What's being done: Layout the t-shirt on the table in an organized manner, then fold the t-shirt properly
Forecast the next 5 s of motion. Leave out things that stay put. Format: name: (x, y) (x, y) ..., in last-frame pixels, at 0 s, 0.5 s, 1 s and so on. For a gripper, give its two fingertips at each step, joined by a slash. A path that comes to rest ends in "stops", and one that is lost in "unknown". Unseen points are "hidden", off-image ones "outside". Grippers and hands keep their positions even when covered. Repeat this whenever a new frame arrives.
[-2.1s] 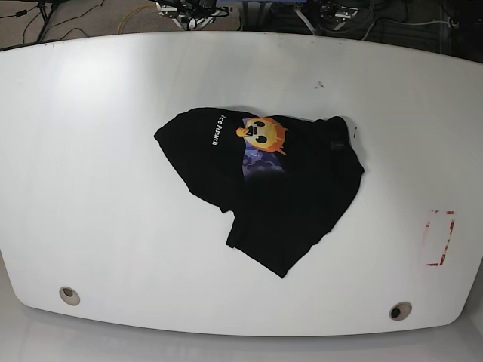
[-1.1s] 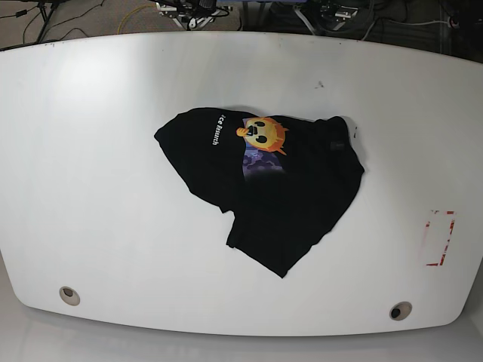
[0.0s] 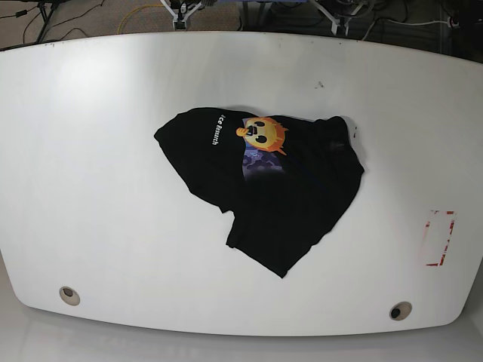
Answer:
robot's left gripper: (330, 16)/(325, 16) (343, 3)/(339, 2) (362, 1)/outside outside (387, 18)/(381, 17) (390, 41)/(384, 39) (384, 62)/(377, 60) (391, 75)/(361, 69) (393, 99)/(356, 92) (395, 119)/(357, 113) (405, 117)/(368, 112)
robot's right gripper: (200, 8)/(194, 8) outside outside outside outside (170, 27)/(161, 28) (168, 65)/(159, 66) (174, 103)/(153, 104) (168, 145)/(147, 146) (188, 189)/(167, 192) (226, 208)/(206, 214)

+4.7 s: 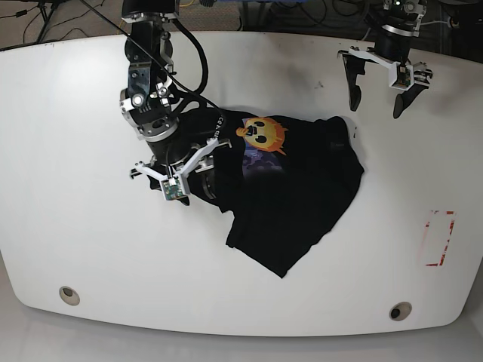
black printed t-shirt: (267, 176) (267, 176) (267, 176) (267, 176) (267, 176) (267, 176) (267, 176) (271, 173) (272, 172) (265, 177) (246, 215)
robot's left gripper: (394, 118)/(357, 111) (406, 117)/(369, 112) (405, 115)/(368, 109) (405, 114)/(368, 109) (403, 114)/(366, 108) (403, 114)/(366, 109) (404, 115)/(366, 109) (403, 112)/(366, 107) (403, 112)/(366, 106) (403, 112)/(366, 106) (383, 106)/(348, 98)
robot's right gripper: (207, 196)/(186, 202) (237, 214)/(217, 221) (265, 228)/(247, 238) (289, 231)/(258, 248) (260, 227)/(228, 241) (248, 219)/(216, 231) (265, 208)/(235, 222) (272, 205)/(242, 219) (259, 207)/(257, 208) (259, 219)/(256, 221) (241, 253)/(239, 255)

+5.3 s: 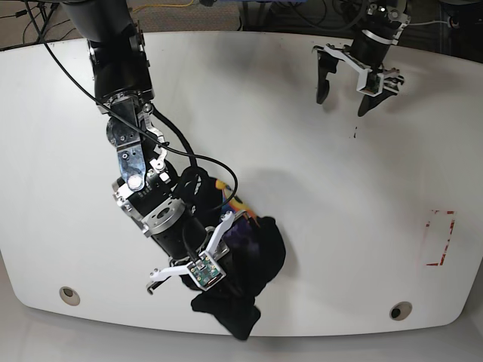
black printed t-shirt: (229, 249) (240, 266) (266, 228) (245, 232) (233, 166) (232, 161) (232, 161) (236, 156) (236, 155) stops
robot's left gripper: (358, 116)/(322, 104) (338, 130)/(303, 117) (340, 132)/(304, 119) (340, 132)/(305, 119) (343, 133)/(307, 119) (358, 139)/(323, 125) (389, 146)/(354, 136) (391, 148)/(355, 138) (397, 156)/(360, 146) (411, 159)/(375, 151) (413, 161)/(377, 154)
robot's right gripper: (236, 297)/(233, 299) (233, 318)/(229, 321) (254, 315)/(250, 318) (257, 264)/(254, 267) (254, 190)/(251, 193) (253, 165)/(219, 194) (242, 179)/(204, 200) (274, 97)/(244, 125) (270, 76)/(244, 108) (252, 84)/(226, 116) (211, 169)/(177, 193)

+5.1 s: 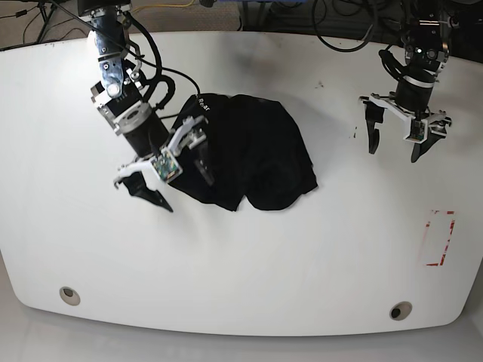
black printed t-shirt: (238, 152) (238, 152) (238, 152) (240, 152) (241, 152) (241, 153) (237, 191) (232, 236) (233, 263) (235, 268) (235, 268)
robot's left gripper: (412, 162)/(376, 154) (408, 164)/(372, 157) (409, 164)/(373, 156) (409, 158)/(373, 151) (409, 155)/(374, 148) (410, 162)/(375, 156) (410, 160)/(375, 154) (411, 164)/(376, 158) (407, 173)/(372, 168) (363, 198)/(329, 193) (321, 203)/(290, 198)
robot's right gripper: (209, 185)/(174, 208) (224, 232)/(190, 247) (231, 221)/(201, 232) (236, 200)/(208, 210) (230, 199)/(217, 203) (224, 222)/(222, 223) (207, 294)/(205, 296) outside outside outside outside

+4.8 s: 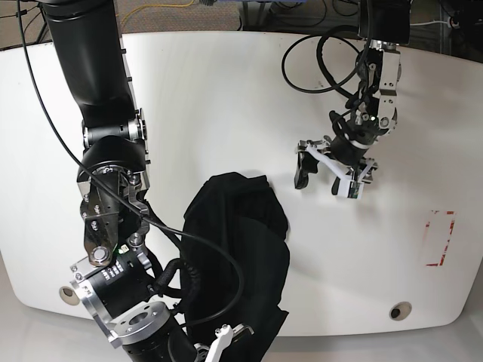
black printed t-shirt: (235, 268) (235, 268) (229, 268) (229, 268) (252, 265) (266, 268) (278, 273) (275, 226) (263, 180) (250, 143) (250, 143)
robot's left gripper: (335, 196)/(304, 190) (302, 199)/(272, 196) (279, 207)/(249, 204) (257, 205)/(256, 205) (318, 209)/(316, 209) (399, 247)/(397, 247) (441, 259)/(439, 259) (415, 211)/(413, 211) (413, 172)/(407, 171) (430, 166)/(397, 162) (444, 176)/(411, 173)
robot's right gripper: outside outside outside outside outside outside outside (89, 285)/(87, 285) (97, 178)/(95, 178) (111, 159)/(79, 161) (133, 182)/(97, 185)

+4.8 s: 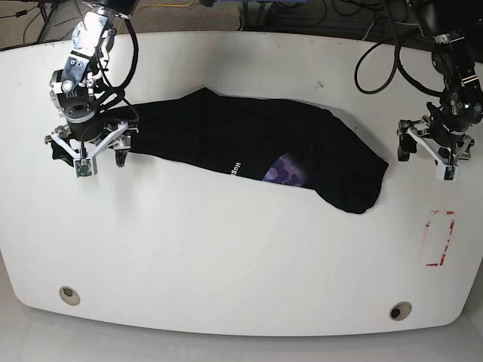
black printed t-shirt: (250, 143) (250, 143) (250, 143) (250, 143) (251, 143) (252, 147) (211, 181) (195, 194) (189, 201) stops
robot's left gripper: (436, 168)/(403, 164) (459, 179)/(425, 177) outside/(467, 163) outside/(481, 142) outside/(481, 130) outside/(481, 129) outside/(474, 132) (475, 135)/(443, 138) (438, 149)/(403, 146) (373, 147)/(337, 137) (277, 170)/(242, 150)
robot's right gripper: (118, 167)/(82, 169) (179, 201)/(143, 212) (244, 191)/(213, 211) (276, 163)/(250, 188) (279, 152)/(255, 176) (267, 173)/(261, 177) (224, 215)/(223, 215) (179, 228)/(178, 227) (210, 235)/(197, 234) (170, 227)/(131, 227) (135, 196)/(95, 196)

